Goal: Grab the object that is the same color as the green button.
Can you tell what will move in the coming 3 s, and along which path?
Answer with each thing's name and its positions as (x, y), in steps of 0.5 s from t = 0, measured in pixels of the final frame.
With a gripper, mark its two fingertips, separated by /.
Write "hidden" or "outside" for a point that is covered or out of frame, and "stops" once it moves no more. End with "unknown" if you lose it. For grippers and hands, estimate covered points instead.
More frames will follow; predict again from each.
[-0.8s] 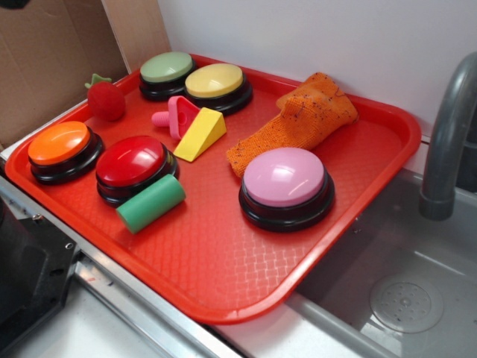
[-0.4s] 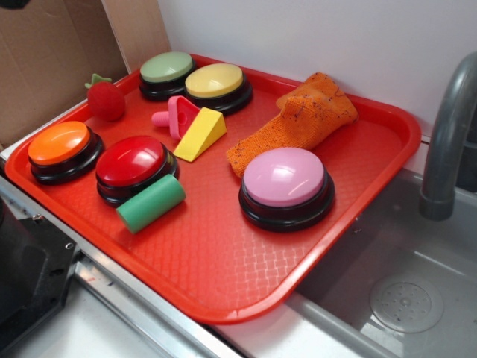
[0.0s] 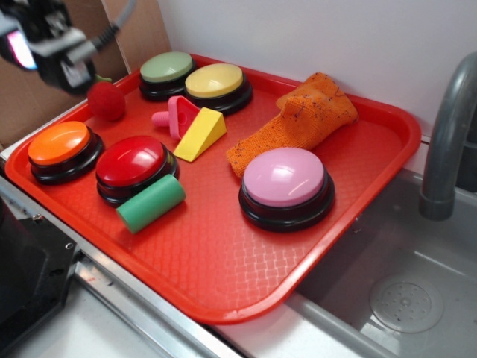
green cylinder block: (151, 204) (151, 204) (151, 204) (151, 204) (156, 203) (164, 189) (170, 126)
robot's right gripper: (39, 62)/(79, 77) (84, 151)/(132, 168) (93, 195)/(145, 212) (105, 213)/(155, 230) (128, 225)/(165, 236) (133, 226)/(168, 237) (143, 151)/(180, 159)

